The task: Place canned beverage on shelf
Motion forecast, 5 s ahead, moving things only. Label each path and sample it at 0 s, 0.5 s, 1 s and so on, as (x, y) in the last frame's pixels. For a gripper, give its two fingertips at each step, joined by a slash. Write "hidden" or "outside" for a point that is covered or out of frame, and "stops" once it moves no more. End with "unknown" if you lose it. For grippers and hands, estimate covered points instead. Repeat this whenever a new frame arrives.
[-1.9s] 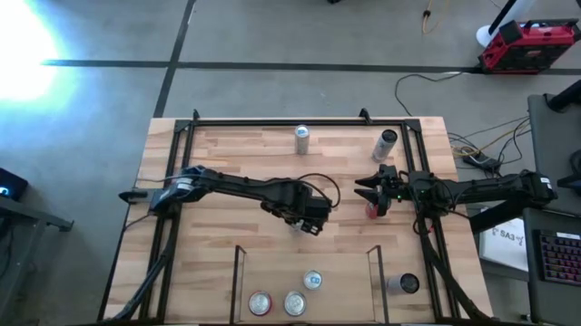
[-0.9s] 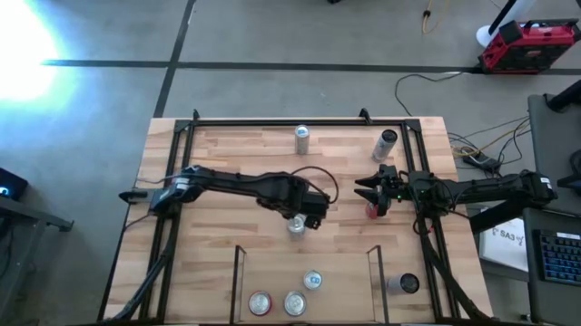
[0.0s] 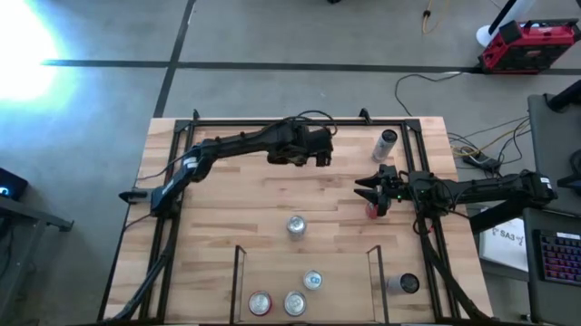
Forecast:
robot's left gripper: (294, 158)/(317, 159) (286, 140)/(308, 139) (291, 130)/(313, 130) (292, 127)/(314, 130) (289, 123)/(311, 125) (290, 130)/(312, 131) (296, 133)/(307, 133) (295, 143)/(307, 144) (304, 165)/(315, 166) (305, 180)/(317, 183) (308, 190)/(320, 194)

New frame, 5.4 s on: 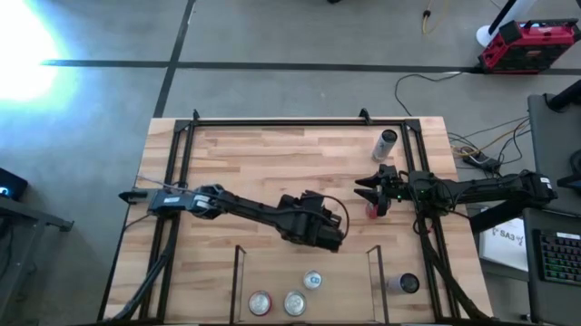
robot's left gripper: (310, 198)/(323, 203) (309, 203)/(321, 208) (307, 200)/(321, 206) (301, 204)/(324, 213) (299, 207)/(322, 211) (301, 205)/(320, 207) (306, 208)/(320, 207) (302, 213)/(314, 204) (305, 214)/(314, 202) (308, 207)/(314, 193) (313, 208)/(316, 193)

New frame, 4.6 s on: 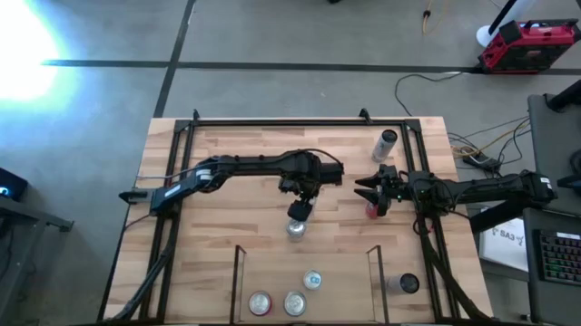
robot's left gripper: (308, 207)/(314, 194) (317, 208)/(318, 193) (329, 201)/(327, 186) (323, 190)/(334, 179) (331, 193)/(348, 188) (301, 196)/(326, 197) (281, 194)/(306, 197) (221, 177)/(243, 177) (257, 155)/(270, 166) (237, 147)/(244, 162) (223, 152)/(231, 167)

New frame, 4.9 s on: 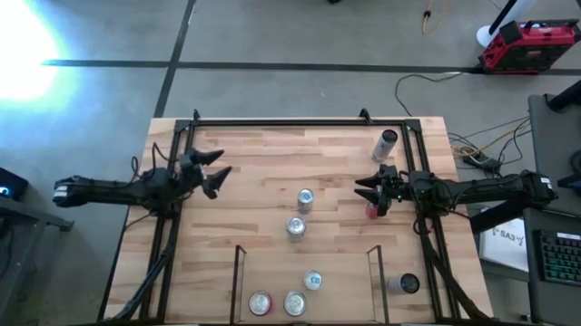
robot's right gripper: (354, 189)/(355, 182) (354, 189)/(355, 182) (354, 189)/(355, 182) (354, 189)/(355, 182) (354, 189)/(355, 182) (355, 183)/(356, 177) (377, 171)/(384, 167) (390, 166)/(400, 167) (386, 155)/(397, 160) (378, 141)/(389, 145) (376, 137)/(397, 149)

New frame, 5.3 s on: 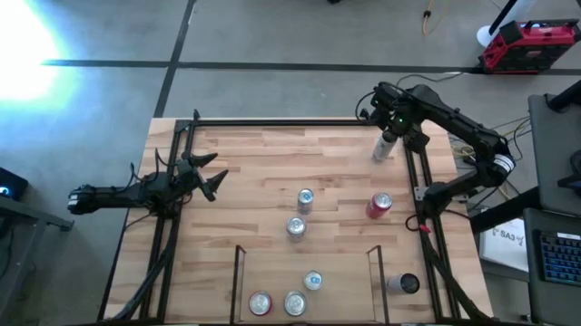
tall white can with black lid: (385, 146) (385, 146) (385, 146) (375, 148) (363, 151) (357, 159) (355, 173) (352, 184) (348, 182) (342, 178) (335, 178)
robot's right gripper: (381, 130)/(400, 144) (380, 131)/(397, 143) (380, 133)/(393, 141) (371, 137)/(385, 140) (358, 140)/(371, 137) (350, 160)/(358, 149) (356, 175)/(359, 161) (347, 182)/(350, 169) (340, 178)/(345, 166) (331, 173)/(336, 160) (328, 176)/(332, 162)

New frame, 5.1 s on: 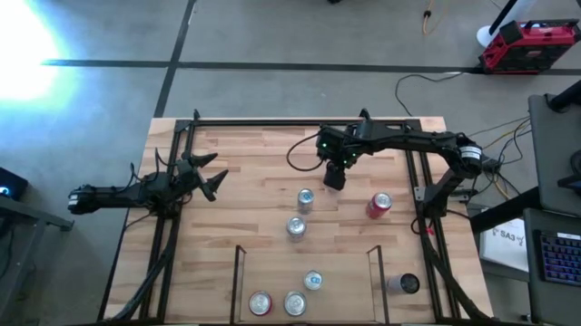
tall white can with black lid: (334, 178) (335, 177) (336, 177) (336, 177) (336, 177) (342, 183) (349, 188) (350, 203) hidden hidden hidden
robot's right gripper: (328, 174)/(332, 161) (332, 176)/(341, 162) (329, 167)/(350, 169) (325, 168)/(345, 175) (327, 171)/(345, 175) (334, 177)/(348, 179) (341, 186)/(356, 187) (345, 205)/(361, 207) (343, 230)/(360, 231) (337, 252)/(354, 254) (348, 275)/(367, 278)

